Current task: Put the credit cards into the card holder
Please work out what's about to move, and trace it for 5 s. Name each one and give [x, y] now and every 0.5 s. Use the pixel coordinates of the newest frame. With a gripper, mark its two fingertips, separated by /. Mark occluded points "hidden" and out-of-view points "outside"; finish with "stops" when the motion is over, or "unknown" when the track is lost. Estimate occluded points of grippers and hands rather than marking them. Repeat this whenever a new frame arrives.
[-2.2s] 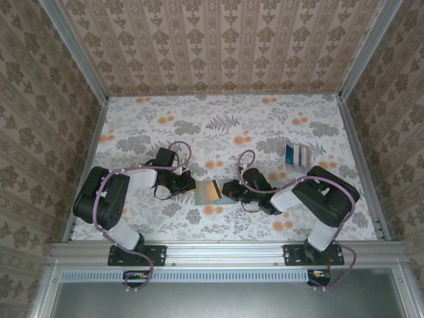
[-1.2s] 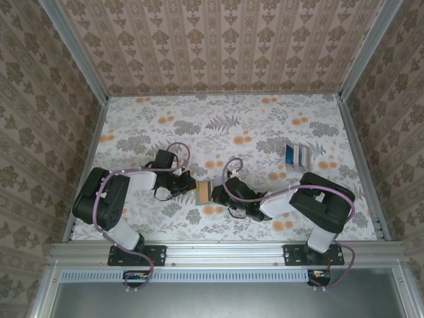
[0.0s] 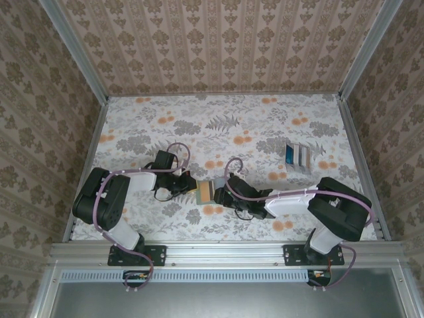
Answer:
robot's left gripper: [197, 188]/[197, 188] [197, 188]/[197, 188] [196, 188]/[199, 187] [193, 186]/[199, 183] [192, 186]/[198, 183] [192, 186]/[198, 184] [192, 186]/[197, 184] [191, 186]/[197, 184] stops
robot's right gripper: [216, 195]/[225, 197] [213, 191]/[217, 192] [203, 193]/[208, 193] [235, 157]/[246, 158] [286, 152]/[305, 154] [295, 154]/[312, 155] [293, 150]/[310, 152] [293, 153]/[310, 155] [302, 151]/[317, 154] [308, 152]/[312, 153] [308, 149]/[308, 149]

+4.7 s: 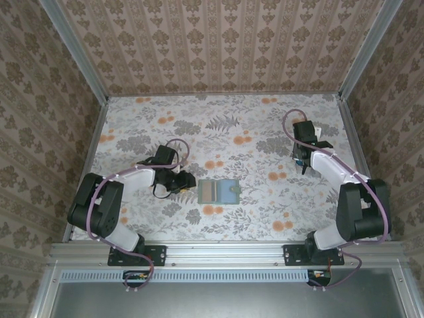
blue credit card: [299, 156] [290, 154] [274, 160] [245, 186] [230, 194] [226, 192] [224, 190] [219, 188] [218, 189] [216, 190] [211, 191]
robot's left gripper: [189, 188]/[195, 186] [189, 189]/[194, 186] [189, 187]/[195, 185] [196, 190]/[200, 189] [198, 192]/[202, 191] stops
robot's right gripper: [309, 152]/[310, 152] [308, 145]/[308, 145] [279, 156]/[279, 156] [249, 185]/[249, 185] [234, 190]/[234, 190] [230, 187]/[230, 187] [229, 187]/[229, 187] [223, 185]/[224, 185] [224, 186]/[224, 186] [222, 189]/[222, 189] [216, 190]/[217, 190]

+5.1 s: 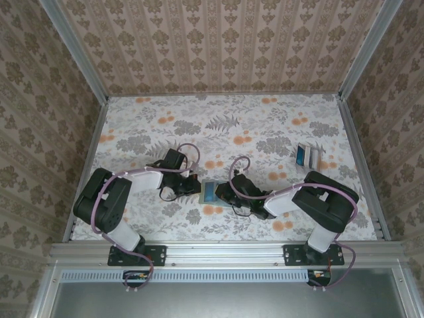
robot's right gripper: [216, 190]/[218, 191] [221, 193]/[223, 193] [215, 193]/[218, 195] [233, 180]/[241, 183] [227, 198]/[236, 200] [226, 200]/[234, 203] [227, 200]/[235, 202] [230, 200]/[236, 203] stops

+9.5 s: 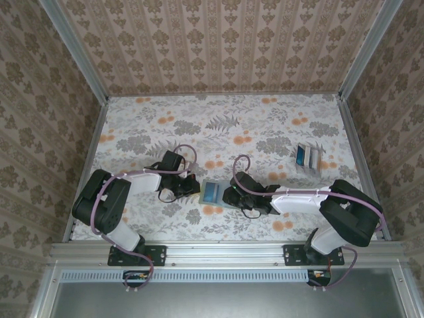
robot's left gripper: [200, 192]/[200, 192] [200, 192]/[200, 192] [200, 192]/[200, 192] [191, 187]/[191, 187] [189, 183]/[191, 182] [178, 173]/[187, 172] [176, 175]/[184, 173] stops
robot's right gripper: [225, 197]/[231, 199] [224, 196]/[229, 197] [219, 194]/[224, 195] [205, 192]/[210, 193] [230, 162]/[239, 163] [300, 155]/[318, 160] [304, 153]/[321, 158] [310, 152]/[323, 155] [307, 150]/[320, 153] [301, 154]/[314, 157] [309, 156]/[320, 159]

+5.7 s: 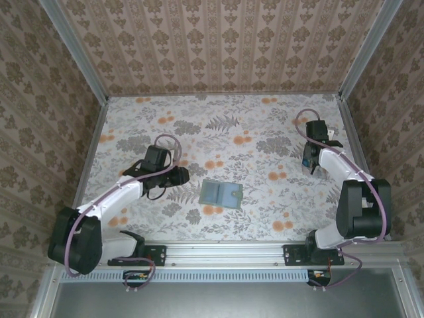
robot's left gripper: [181, 178]/[187, 176] [182, 178]/[189, 177] [183, 179]/[189, 178] [184, 180]/[190, 178] [184, 180]/[191, 179] [185, 180]/[191, 178] [185, 180]/[191, 179] [185, 180]/[191, 179] [185, 180]/[191, 178] [189, 179]/[195, 178] [192, 176]/[198, 175]

